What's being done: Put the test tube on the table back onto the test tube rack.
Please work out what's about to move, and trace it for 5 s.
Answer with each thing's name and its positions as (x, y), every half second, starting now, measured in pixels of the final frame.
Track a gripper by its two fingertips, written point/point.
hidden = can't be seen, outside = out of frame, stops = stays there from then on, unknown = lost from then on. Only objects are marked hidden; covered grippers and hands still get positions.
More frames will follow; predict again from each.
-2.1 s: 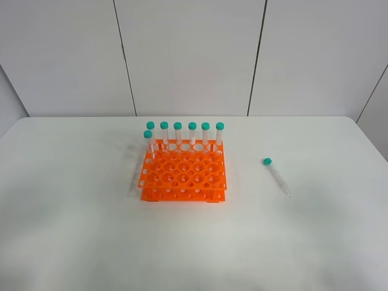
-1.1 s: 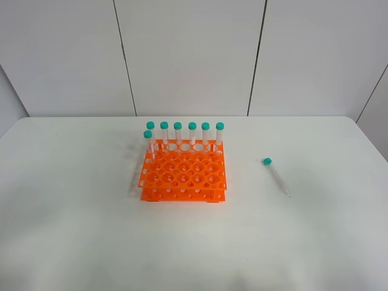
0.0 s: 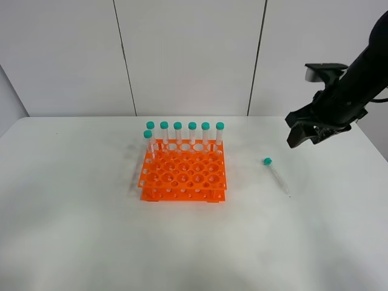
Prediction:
clear test tube with teal cap: (277, 176) (277, 176) (277, 176) (277, 176) (277, 176) (277, 176) (277, 176) (277, 175) (280, 167) (272, 151) (247, 129)
right gripper: (291, 145)/(315, 142) (287, 164)/(309, 160) (283, 178)/(303, 174) (280, 179)/(300, 175) (276, 180)/(296, 177) (274, 182)/(294, 179) (273, 187)/(292, 184) (277, 188)/(288, 186) (284, 180)/(291, 178) (278, 165)/(284, 162) (254, 146)/(259, 139)

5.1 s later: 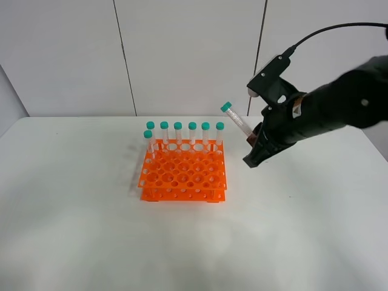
clear test tube with teal cap: (241, 123) (269, 117) (253, 148) (233, 178) (232, 176) (233, 175) (233, 173) (234, 172) (236, 169) (240, 165) (238, 166)
left gripper: outside outside outside outside outside outside outside (108, 141)/(113, 216) (178, 128)/(194, 187) (228, 130)/(251, 187) (230, 112)/(255, 163)
right gripper: (249, 141)/(253, 134) (264, 140)/(276, 131) (247, 175)/(259, 163) (231, 206)/(242, 190) (230, 205)/(241, 189) (231, 202)/(242, 187) (232, 199)/(243, 184) (233, 197)/(244, 182) (234, 196)/(245, 180) (237, 194)/(247, 178) (232, 193)/(245, 179)

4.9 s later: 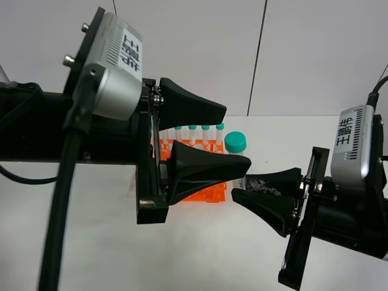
clear test tube with teal cap: (238, 167) (238, 164) (240, 161) (240, 158) (240, 156) (241, 153) (241, 149) (234, 146) stops
left gripper: (225, 113)/(250, 165) (240, 108)/(266, 157) (243, 112)/(263, 150) (247, 119)/(259, 142) (250, 119)/(259, 136) (251, 115)/(262, 132) (253, 111)/(264, 128) (245, 109)/(256, 124) stops
right gripper: (232, 194)/(245, 179) (233, 191)/(246, 177) (233, 188)/(246, 174) (233, 186)/(247, 172) (233, 185)/(247, 171) (232, 184)/(247, 170) (231, 184)/(246, 168) (220, 204)/(249, 152) (225, 209)/(260, 162) (248, 211)/(288, 179) (283, 201)/(329, 179)

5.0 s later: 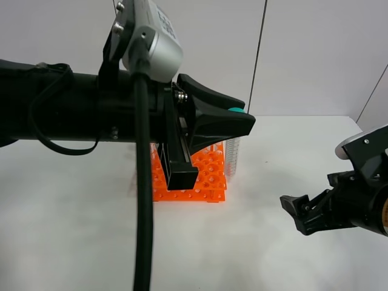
right gripper: (281, 201)/(328, 179) (311, 199)/(346, 185) (326, 211)/(355, 198) (343, 217)/(367, 205) (356, 243)/(380, 230) (366, 253)/(386, 240) (373, 255)/(387, 242) outside outside outside outside

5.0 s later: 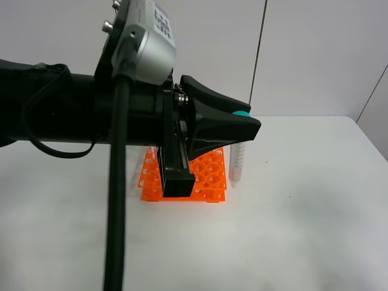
clear test tube with teal cap: (237, 149) (237, 149) (224, 147) (202, 115) (179, 108) (167, 120) (164, 133) (159, 128) (159, 130) (159, 137) (160, 139)
left gripper: (249, 111)/(259, 127) (249, 111)/(259, 127) (238, 112)/(248, 128) (205, 83)/(217, 90) (176, 83)/(186, 86) (165, 98)/(174, 100) (164, 111)/(173, 113) (157, 105)/(167, 107) (157, 107)/(166, 109) (158, 115)/(167, 118) (158, 117)/(167, 120)

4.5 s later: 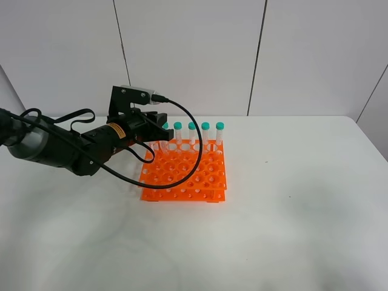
clear test tube with teal cap: (159, 137) (160, 139) (160, 141) (161, 145) (162, 145) (162, 146) (162, 147) (162, 150) stops
left gripper: (158, 115)/(167, 118) (158, 117)/(167, 120) (159, 120)/(168, 122) (160, 124)/(169, 126) (161, 124)/(170, 127) (160, 125)/(169, 128) (160, 127)/(169, 129) (161, 130)/(170, 133) (161, 132)/(170, 135) (160, 132)/(171, 135) (158, 131)/(173, 135)

